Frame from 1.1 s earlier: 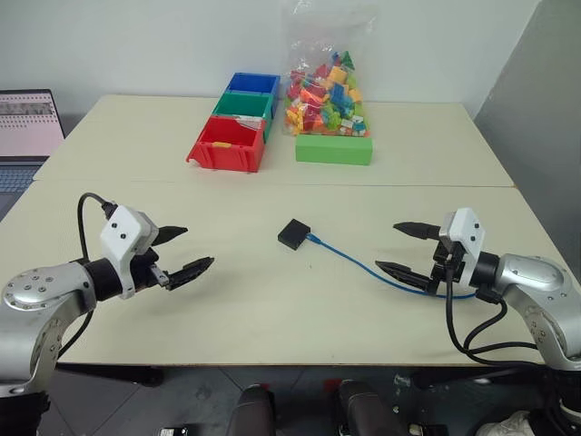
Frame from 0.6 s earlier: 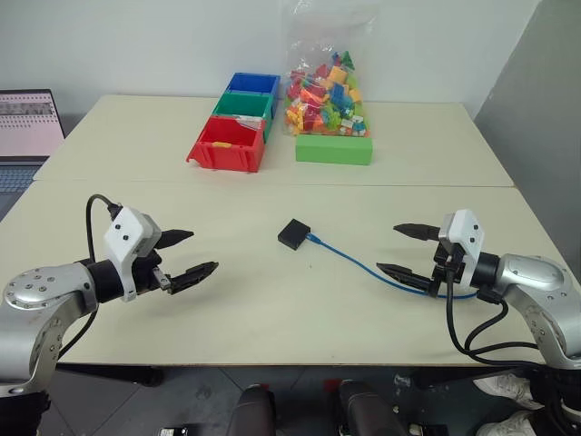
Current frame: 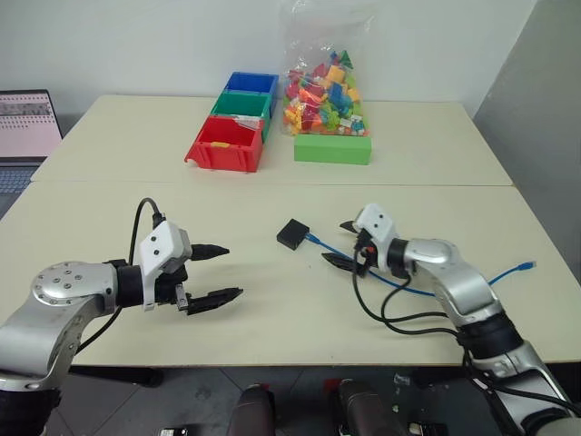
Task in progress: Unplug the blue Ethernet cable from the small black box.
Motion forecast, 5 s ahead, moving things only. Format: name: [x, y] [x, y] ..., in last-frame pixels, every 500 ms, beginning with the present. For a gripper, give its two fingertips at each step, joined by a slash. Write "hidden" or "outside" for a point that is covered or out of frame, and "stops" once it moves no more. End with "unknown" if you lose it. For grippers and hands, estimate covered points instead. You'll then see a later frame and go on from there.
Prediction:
small black box: [293, 234] [293, 234] [281, 229] [266, 240] [260, 252] [260, 257] [260, 263] stops
blue Ethernet cable: [418, 291] [418, 291] [411, 278] [402, 269] [399, 269] stops
left gripper: [230, 251]/[243, 290] [231, 249]/[245, 288] [232, 240]/[248, 268] [250, 238]/[259, 253] [261, 246]/[264, 255] [261, 252]/[264, 261] [261, 259]/[263, 267] stops
right gripper: [340, 225]/[321, 254] [315, 231]/[302, 247] [301, 224]/[298, 231] [287, 226]/[288, 232] [284, 230]/[284, 244] [287, 228]/[287, 253] [290, 225]/[289, 262] [289, 232]/[287, 258] [285, 240]/[284, 256] [281, 247]/[280, 254] [284, 253]/[284, 259]

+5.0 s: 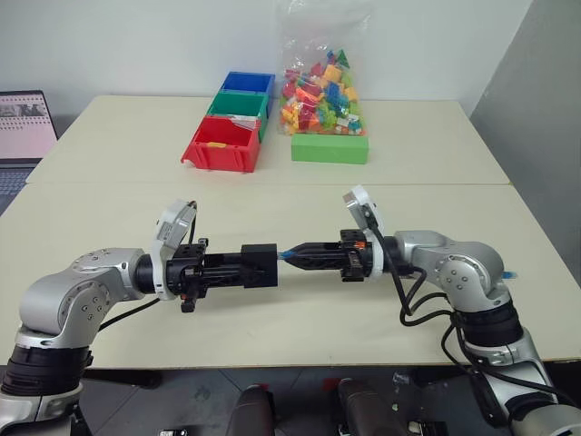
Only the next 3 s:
small black box: [259, 265] [238, 243] [230, 229] [204, 213] [183, 207] stops
blue Ethernet cable: [398, 272] [440, 233] [451, 225] stops
left gripper: [261, 262]/[262, 271] [238, 240]/[242, 249] [229, 227]/[235, 234] [201, 211]/[211, 217] [176, 207]/[192, 212] [164, 218]/[194, 225] [140, 234]/[169, 247]
right gripper: [284, 253]/[284, 259] [323, 201]/[321, 205] [336, 195]/[334, 200] [318, 194]/[308, 215] [299, 194]/[281, 231] [309, 200]/[291, 237] [352, 212]/[336, 245]

